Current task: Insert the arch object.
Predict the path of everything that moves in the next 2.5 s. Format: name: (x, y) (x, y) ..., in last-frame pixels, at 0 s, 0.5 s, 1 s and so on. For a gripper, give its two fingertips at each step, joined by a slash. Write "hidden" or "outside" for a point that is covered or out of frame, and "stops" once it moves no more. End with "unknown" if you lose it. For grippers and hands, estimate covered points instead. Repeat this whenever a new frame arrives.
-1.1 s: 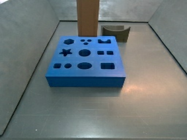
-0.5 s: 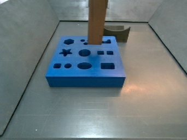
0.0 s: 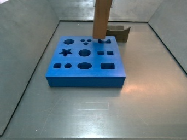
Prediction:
brown arch-shaped peg: (102, 14) (107, 17) (109, 18) (109, 21) (109, 24) (108, 30)
robot gripper: (94, 6)/(112, 7) (99, 8)/(116, 10) (102, 10)/(120, 11) (102, 11)/(119, 13) (102, 14)/(119, 15) (101, 21)/(118, 22)

